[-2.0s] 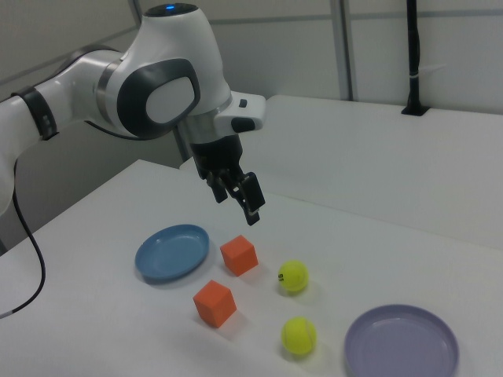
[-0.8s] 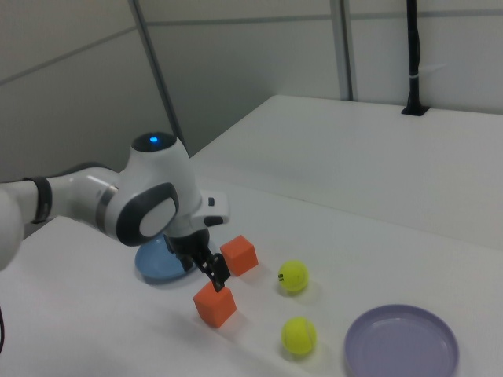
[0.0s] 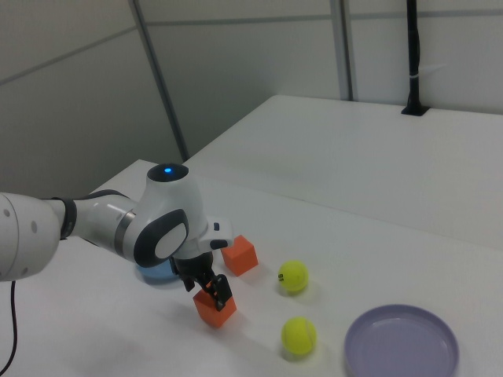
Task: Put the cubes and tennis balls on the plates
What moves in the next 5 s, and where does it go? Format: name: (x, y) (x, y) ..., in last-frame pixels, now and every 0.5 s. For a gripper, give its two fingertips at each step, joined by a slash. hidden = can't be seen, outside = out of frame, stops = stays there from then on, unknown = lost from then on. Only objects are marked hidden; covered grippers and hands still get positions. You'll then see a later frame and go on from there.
orange cube: (215, 303) (199, 276) (183, 249) (170, 230) (168, 243) (170, 248) stops
gripper: (221, 308)/(193, 290) (224, 314)/(200, 298) (210, 263)/(191, 252) (181, 234)/(164, 225) (175, 250)/(160, 242) (178, 247)/(156, 234) (208, 231)/(189, 213) (239, 236)/(220, 217) (246, 241)/(227, 223) (249, 258)/(230, 240) (249, 266)/(234, 252)

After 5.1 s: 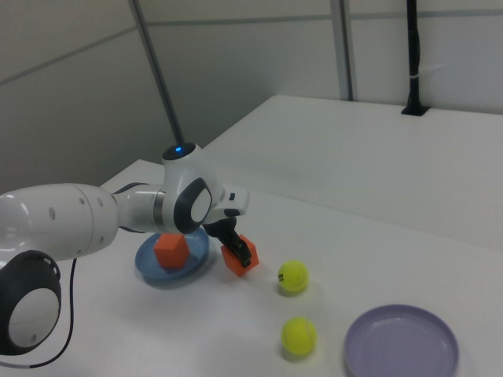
orange cube: (240, 255) (200, 221) (178, 213) (171, 225) (165, 235) stops
gripper: (248, 265)/(236, 253) (219, 220)/(205, 209) (177, 223)/(163, 213) (172, 239)/(158, 230) (174, 243)/(160, 234) (175, 238)/(161, 229) (176, 237)/(155, 224) (175, 207)/(155, 191) (241, 204)/(222, 182) (294, 236)/(274, 210) (298, 266)/(279, 241)

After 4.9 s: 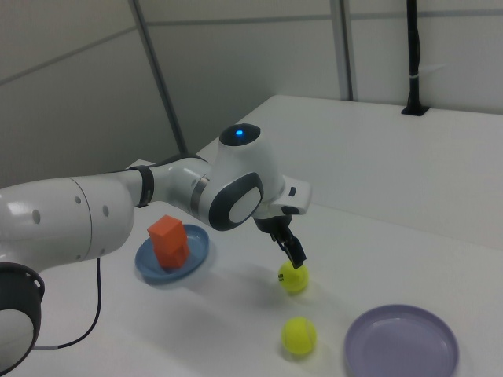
yellow tennis ball with black logo: (293, 276) (293, 276) (293, 276) (316, 290) (358, 315) (400, 339) (410, 344) stops
plain yellow tennis ball: (299, 335) (299, 335) (299, 335) (299, 335) (299, 335) (299, 335) (299, 335) (299, 335) (299, 335) (310, 324) (321, 313)
gripper: (299, 266)/(279, 241) (298, 274)/(278, 249) (299, 283)/(280, 260) (302, 281)/(288, 264) (371, 288)/(354, 267) (417, 359)/(399, 334) (420, 341)/(393, 306) (340, 307)/(314, 279) (317, 339)/(292, 310) (310, 348)/(291, 325) (334, 328)/(315, 305)

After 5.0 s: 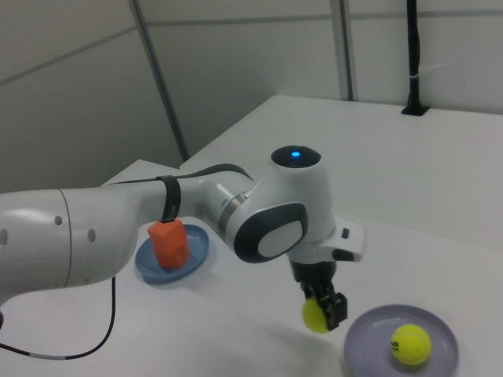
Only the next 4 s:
plain yellow tennis ball: (321, 313) (361, 346) (369, 354) stops
gripper: (334, 328)/(315, 305) (383, 364)/(362, 337) (388, 363)/(364, 332) (332, 265)/(304, 234) (240, 214)/(213, 187) (230, 215)/(202, 188) stops

